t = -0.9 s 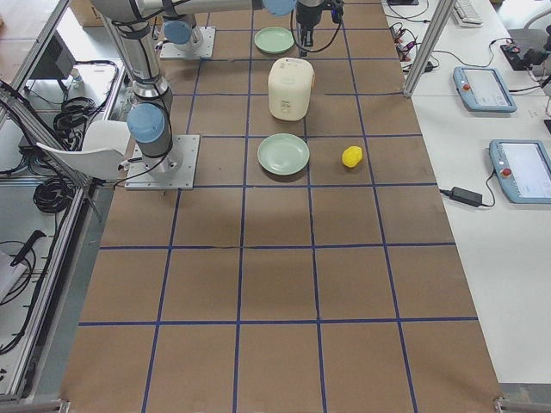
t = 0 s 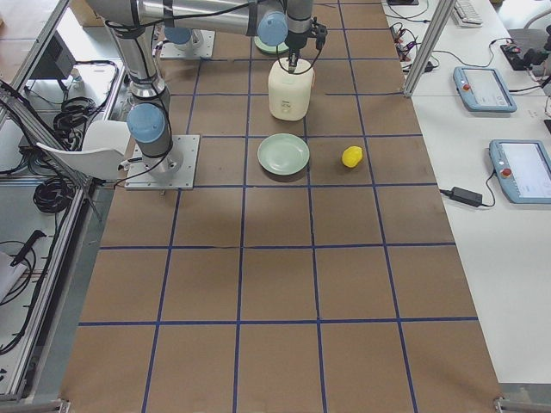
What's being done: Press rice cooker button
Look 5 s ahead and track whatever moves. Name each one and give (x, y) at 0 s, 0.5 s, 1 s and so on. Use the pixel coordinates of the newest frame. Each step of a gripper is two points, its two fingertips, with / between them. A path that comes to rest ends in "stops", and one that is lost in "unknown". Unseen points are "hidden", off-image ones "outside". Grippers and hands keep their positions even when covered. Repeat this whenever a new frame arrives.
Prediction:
cream rice cooker: (290, 89) (290, 89) (290, 89) (290, 89) (290, 89) (290, 88) (290, 88) (291, 81) stops
black robot gripper: (290, 72)/(294, 72) (287, 74)/(290, 74) (287, 77)/(291, 77) (288, 79)/(291, 79) (289, 81)/(292, 81) (290, 79)/(293, 79) (291, 77)/(295, 77) (302, 68)/(306, 68) (307, 64)/(311, 64) (304, 68)/(308, 68) (306, 69)/(309, 69)

